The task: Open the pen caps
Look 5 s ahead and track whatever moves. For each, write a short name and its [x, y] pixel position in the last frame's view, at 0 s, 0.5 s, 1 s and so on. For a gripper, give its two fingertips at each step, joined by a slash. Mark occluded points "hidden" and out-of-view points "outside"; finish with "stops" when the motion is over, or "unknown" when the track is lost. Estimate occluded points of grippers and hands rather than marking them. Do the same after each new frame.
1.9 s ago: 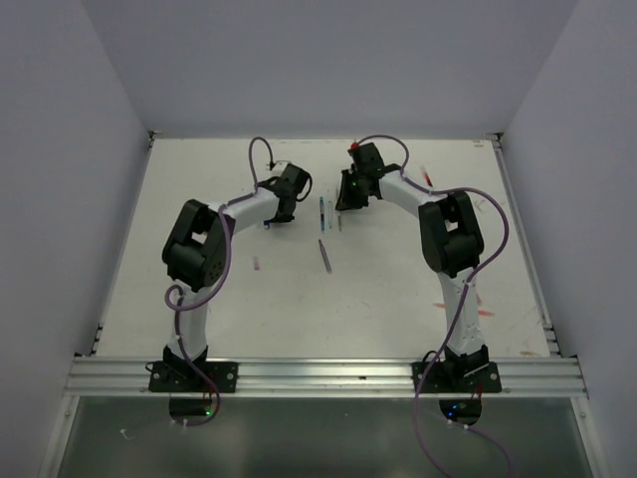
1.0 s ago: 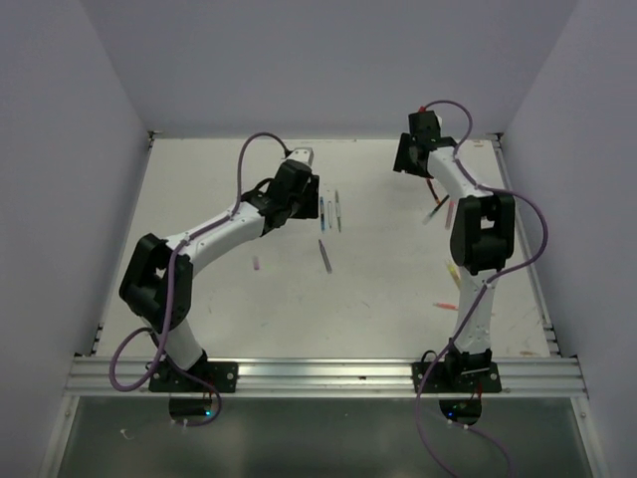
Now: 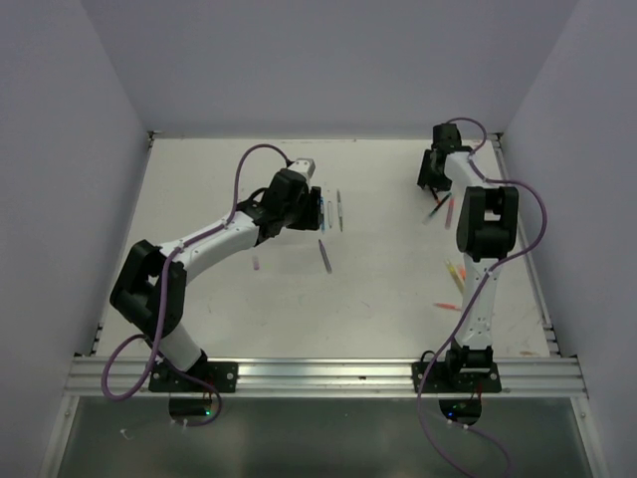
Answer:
red pen: [430, 185] [420, 190] [351, 203] [328, 219] [316, 225] [312, 232] [310, 235] [316, 236] [331, 248] [339, 256] [338, 257]
clear pen cap: hidden hidden [344, 183] [322, 201] [310, 206] hidden hidden hidden hidden [271, 256] [271, 256]
robot's left gripper: [304, 217]/[321, 220] [303, 219]/[321, 221] [299, 207]/[317, 204] [306, 206]/[322, 201] [307, 206]/[319, 202] [312, 206]/[312, 206] [311, 210]/[311, 210] [297, 205]/[297, 205] [280, 227]/[280, 227] [271, 251]/[274, 250] [268, 253]/[273, 252]
robot's right gripper: [423, 188]/[437, 190] [420, 193]/[420, 194] [351, 205]/[351, 205] [325, 224]/[325, 224] [315, 225]/[316, 225] [309, 228]/[318, 226] [305, 232]/[308, 231] [313, 241]/[314, 240] [338, 240]/[339, 240] [335, 251]/[336, 251] [334, 251]/[335, 251]

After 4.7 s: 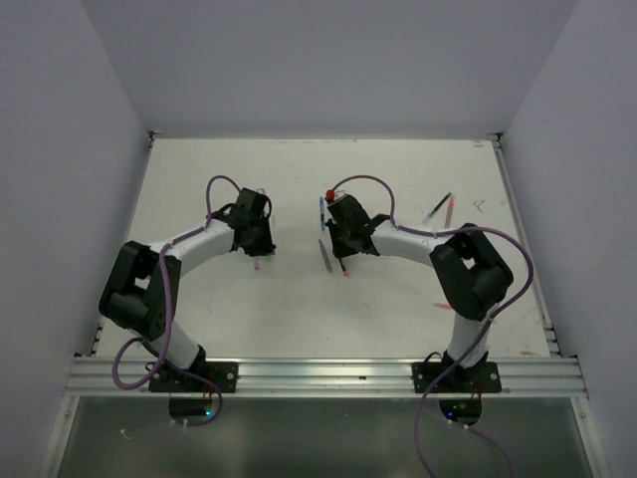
dark green pen: [437, 208] [437, 208] [437, 208] [437, 208] [437, 208] [436, 208] [430, 208] [399, 216] [339, 215] [325, 218] [322, 219]
purple highlighter: [324, 256] [323, 256] [322, 257] [315, 259] stops
clear pen cap: [427, 219] [427, 219] [427, 219] [427, 219] [427, 219] [426, 219] [420, 219] [396, 231] [339, 234] [325, 235] [321, 237]
robot's left gripper: [270, 252]/[273, 251] [267, 255]/[272, 255] [266, 243]/[277, 241] [279, 231]/[294, 229] [285, 236]/[300, 235] [285, 238]/[301, 237] [286, 238]/[302, 238] [299, 239]/[313, 238] [309, 239]/[325, 238] [316, 238]/[328, 237] [324, 242]/[324, 242]
robot's right gripper: [336, 252]/[337, 251] [333, 250]/[334, 250] [327, 250]/[336, 248] [387, 202]/[404, 204] [412, 200]/[428, 205] [424, 204]/[440, 209] [430, 204]/[432, 205] [396, 214]/[396, 214] [336, 215]/[337, 215] [323, 219]/[323, 219] [321, 220]/[322, 220]

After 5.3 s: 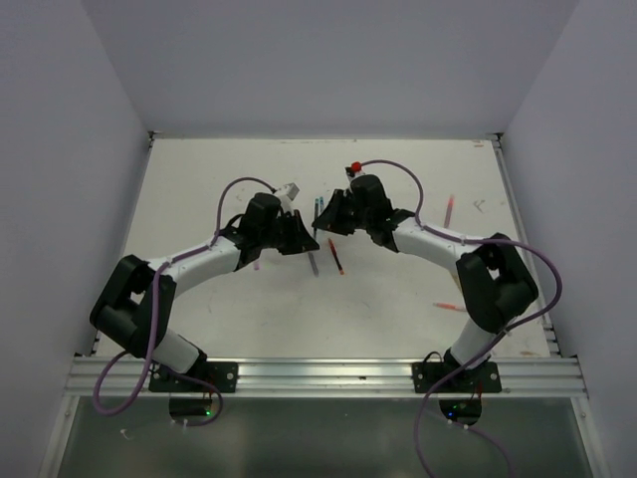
dark green pen: [316, 222] [317, 221] [316, 213] [334, 187] [350, 190] [360, 194] [333, 193] [319, 196] [318, 199] [320, 201] [321, 207]
pale grey-green pen: hidden hidden hidden [339, 210] [339, 210] [339, 210] [339, 210] [339, 210] [341, 210] [347, 210] [354, 210]
dark blue pen: [322, 214] [322, 214] hidden [322, 214] [322, 214] [322, 214] [322, 214] [320, 214] [326, 214] [338, 214] [338, 214]
white and light blue pen: hidden hidden hidden [329, 213] [329, 213] [329, 213] [329, 213] [329, 213] [332, 213] [343, 213] [343, 213]
clear pen cap: [315, 240] hidden hidden hidden hidden [251, 219] [253, 217] [254, 217] [254, 217] hidden hidden
robot's left gripper: [318, 246]/[318, 246] [318, 247]/[318, 247] [313, 239]/[313, 239] [292, 231]/[292, 231] [240, 225]/[240, 225] [238, 218]/[238, 217] [241, 222]/[241, 222] [245, 221]/[246, 220] [246, 218]/[248, 218] [247, 219]/[252, 217] [245, 219]/[255, 215]
robot's right gripper: [313, 225]/[316, 225] [307, 229]/[311, 230] [308, 219]/[311, 220] [322, 194]/[324, 194] [348, 201]/[350, 201] [357, 204]/[359, 204] [322, 195]/[324, 195] [317, 204]/[319, 204] [312, 208]/[315, 208] [319, 209]/[321, 208] [321, 210]/[327, 210]

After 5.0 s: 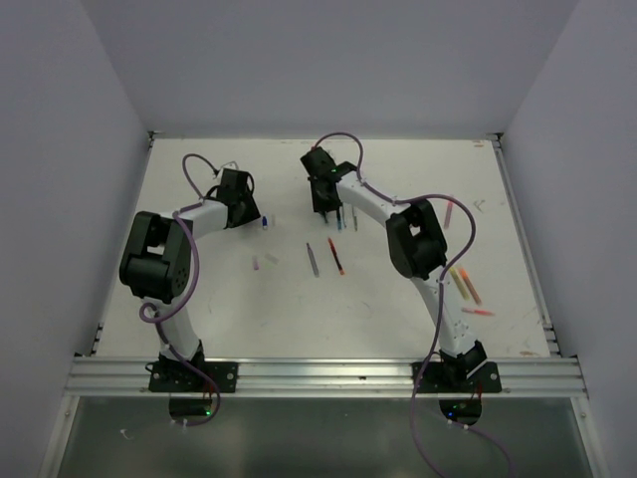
pink highlighter: [449, 212] [449, 212] hidden [449, 212] [449, 212] [449, 211] [434, 209] [358, 208] [323, 237] [317, 235] hidden
pink highlighter cap: [451, 201] [451, 201] hidden [451, 201] hidden hidden hidden [356, 194] [317, 225] [312, 223] [300, 221]
robot's left gripper: [245, 219]/[255, 215] [243, 221]/[256, 215] [238, 214]/[254, 207] [269, 223]/[285, 219] [273, 225]/[289, 221] [274, 225]/[290, 221] [277, 226]/[293, 223] [296, 220]/[310, 215] [305, 223]/[317, 216] [313, 220]/[314, 219] [311, 221]/[313, 220]
robot's right gripper: [321, 210]/[327, 210] [319, 209]/[328, 208] [336, 184]/[349, 183] [427, 193]/[441, 196] [446, 204]/[458, 208] [443, 214]/[450, 216] [441, 215]/[443, 216] [348, 221]/[350, 220] [320, 242]/[322, 241] [314, 239]/[316, 238] [309, 241]/[310, 241]

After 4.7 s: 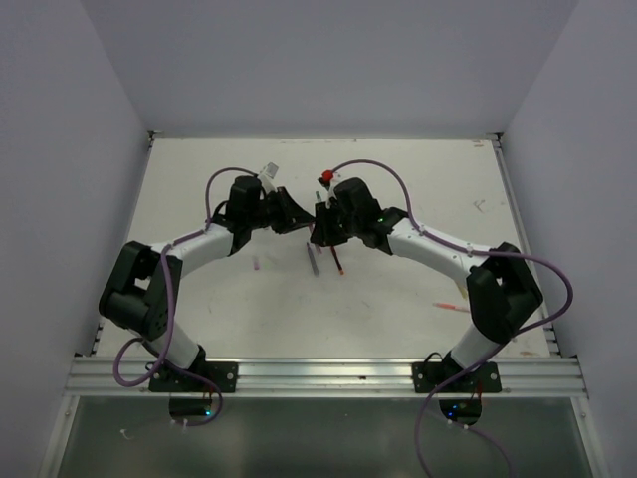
pink highlighter: [315, 235] hidden hidden hidden [306, 257] stops
pink highlighter cap: [311, 223] [293, 219] [276, 214] [260, 239] [250, 260] [249, 266] [249, 266] [249, 266] hidden hidden hidden
robot's left gripper: [313, 221]/[315, 219] [309, 221]/[310, 219] [278, 210]/[280, 208] [236, 248]/[239, 246] [240, 267]/[244, 266] [240, 265]/[250, 261] [234, 266]/[247, 260] [227, 255]/[241, 249] [250, 255]/[265, 252] [264, 261]/[278, 259] [266, 261]/[281, 259]
robot's right gripper: [312, 239]/[317, 238] [309, 243]/[311, 242] [339, 254]/[341, 253] [311, 256]/[313, 255] [304, 263]/[306, 262] [301, 258]/[303, 257] [296, 253]/[304, 250] [337, 204]/[352, 205] [437, 243]/[456, 256] [455, 261]/[481, 272] [456, 267]/[478, 276]

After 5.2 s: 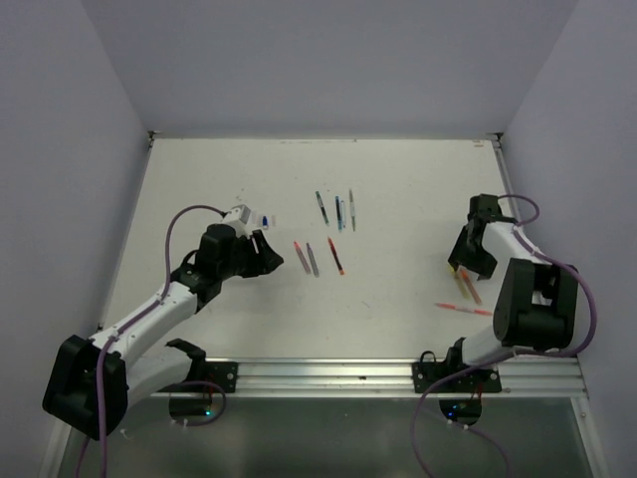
thick orange highlighter: [470, 285] [470, 285] [457, 280] [450, 277] [450, 267] [412, 268] [366, 275] [340, 282] [336, 274] [325, 259] [304, 257]
yellow highlighter: [457, 279] [417, 299] [387, 320] [367, 338] stops
thin orange pen: [464, 309] [465, 321] [468, 336] hidden hidden hidden hidden hidden hidden hidden [476, 353]
robot's left gripper: [267, 261]/[282, 259] [268, 262]/[282, 260] [278, 262]/[288, 262] [315, 326]/[315, 326] [344, 341]/[344, 341] [334, 324]/[334, 324] [312, 254]/[316, 255] [315, 244]/[320, 243] [304, 249]/[308, 247] [301, 262]/[310, 263] [309, 264]/[315, 265]
robot's right gripper: [458, 269]/[478, 277] [456, 270]/[474, 277] [456, 268]/[460, 270] [451, 265]/[454, 267] [453, 253]/[456, 254] [415, 251]/[419, 252] [356, 260]/[359, 260] [328, 267]/[330, 266] [330, 258]/[333, 258] [321, 242]/[324, 242] [302, 239]/[305, 239]

